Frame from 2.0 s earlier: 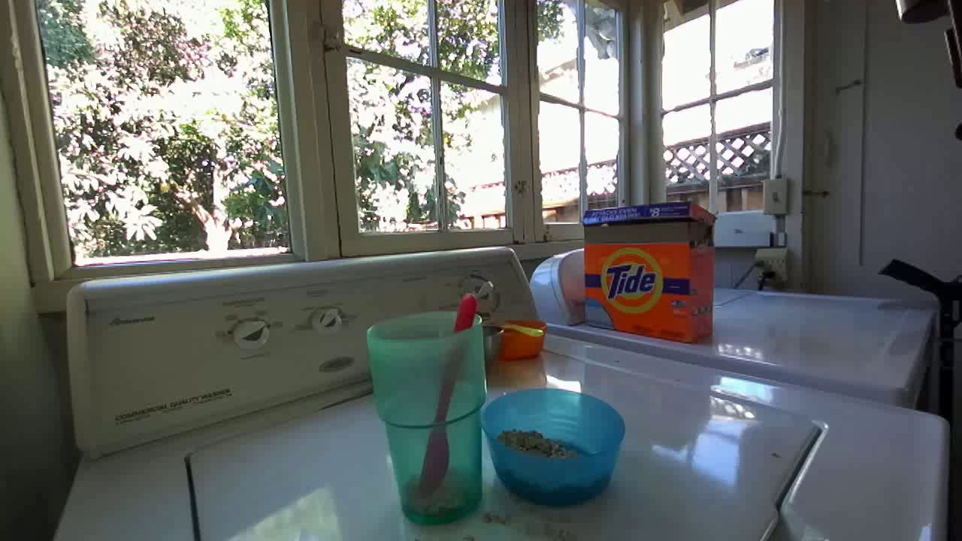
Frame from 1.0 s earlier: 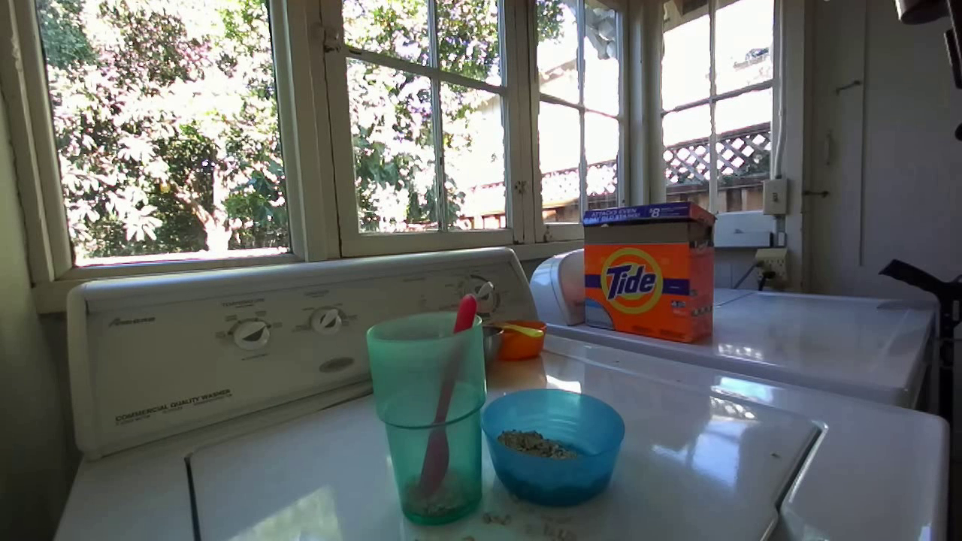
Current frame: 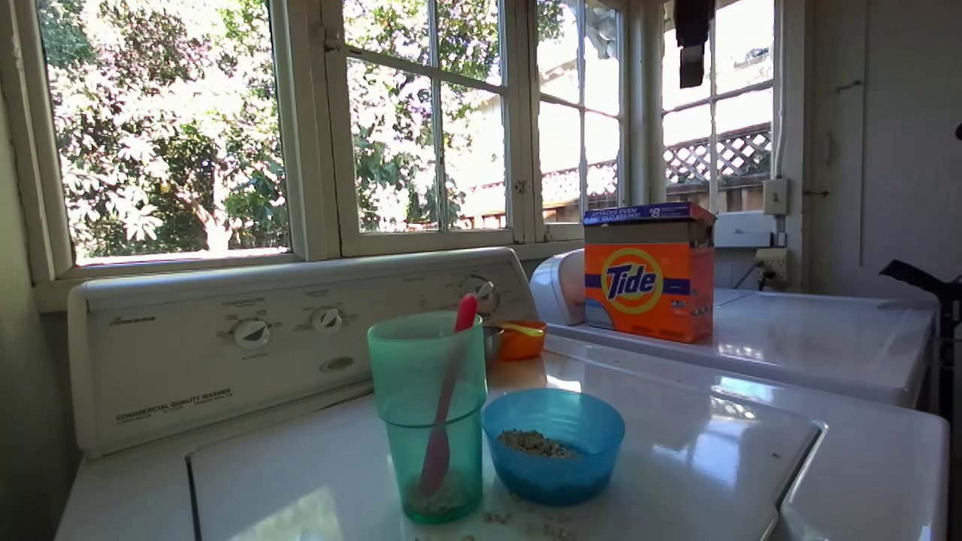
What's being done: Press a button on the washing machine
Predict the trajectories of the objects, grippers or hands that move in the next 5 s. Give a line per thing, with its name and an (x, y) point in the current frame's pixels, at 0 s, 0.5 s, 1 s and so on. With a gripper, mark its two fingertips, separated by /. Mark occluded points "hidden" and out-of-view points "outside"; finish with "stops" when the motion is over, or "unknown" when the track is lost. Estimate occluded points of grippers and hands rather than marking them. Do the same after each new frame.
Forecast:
gripper: (695, 77)/(693, 88) (649, 85)/(645, 89) (604, 116)/(591, 124) (541, 200)/(516, 217) (537, 208)/(510, 225) (521, 246)/(493, 267) (507, 267)/(474, 291) (512, 266)/(476, 287) (489, 288)/(456, 303) (477, 296)/(458, 304) (441, 298)/(441, 298)

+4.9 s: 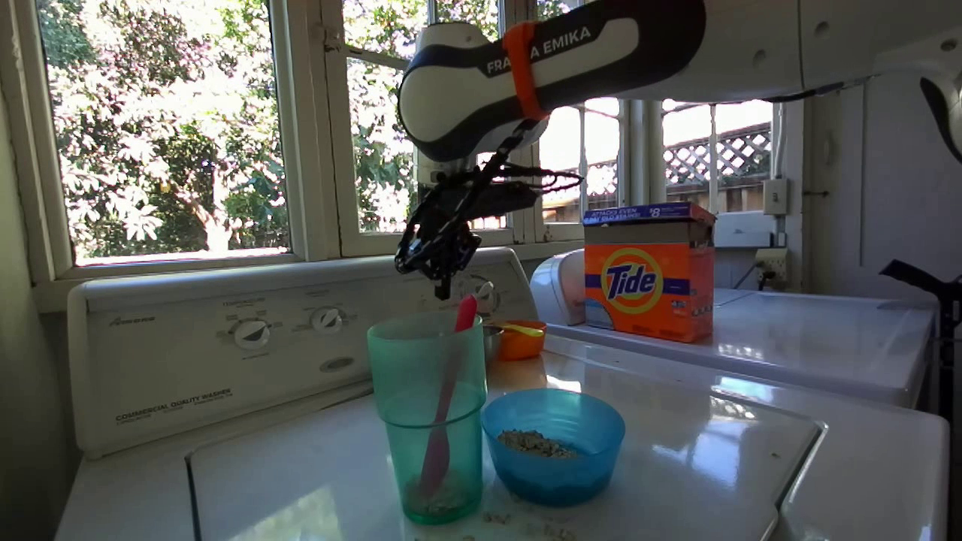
gripper: (445, 297)/(444, 297) (432, 306)/(431, 306) (438, 304)/(437, 304) (437, 304)/(436, 304) (431, 302)/(431, 302) stops

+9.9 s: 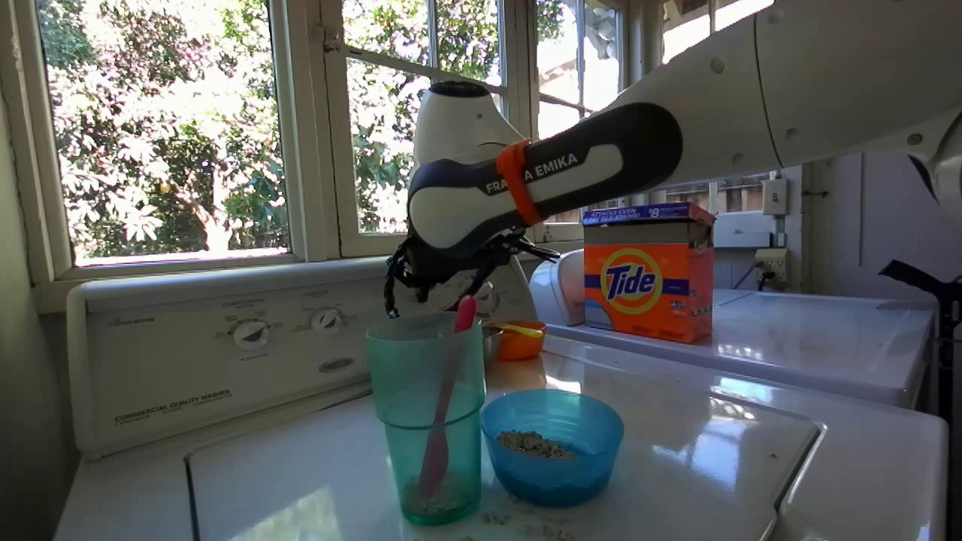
gripper: (423, 297)/(423, 297) (423, 296)/(423, 297) (430, 295)/(430, 295) (445, 298)/(444, 298) (446, 298)/(445, 298) (446, 298)/(445, 298) (446, 298)/(446, 298) (439, 300)/(439, 300) stops

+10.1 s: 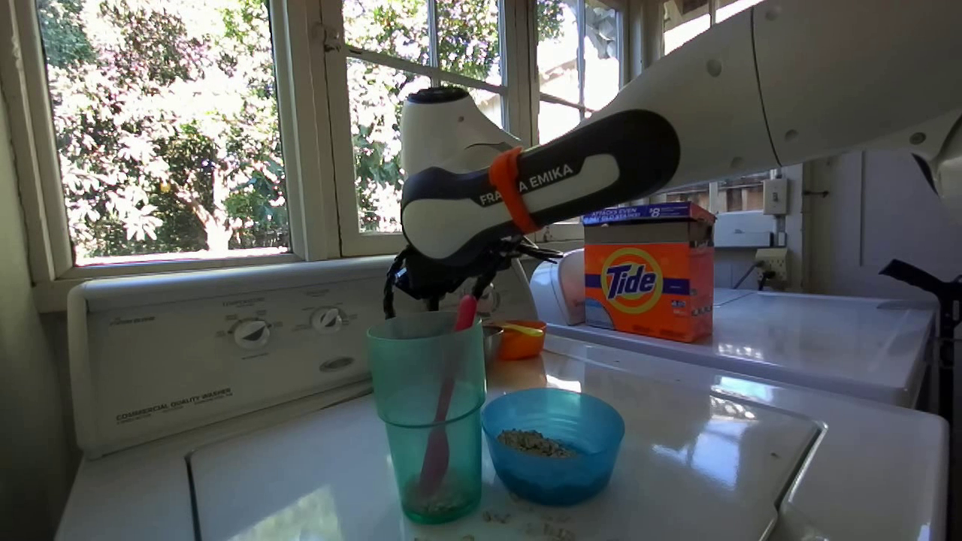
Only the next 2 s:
gripper: (434, 308)/(434, 308) (421, 291)/(421, 291) (412, 278)/(412, 278) stops

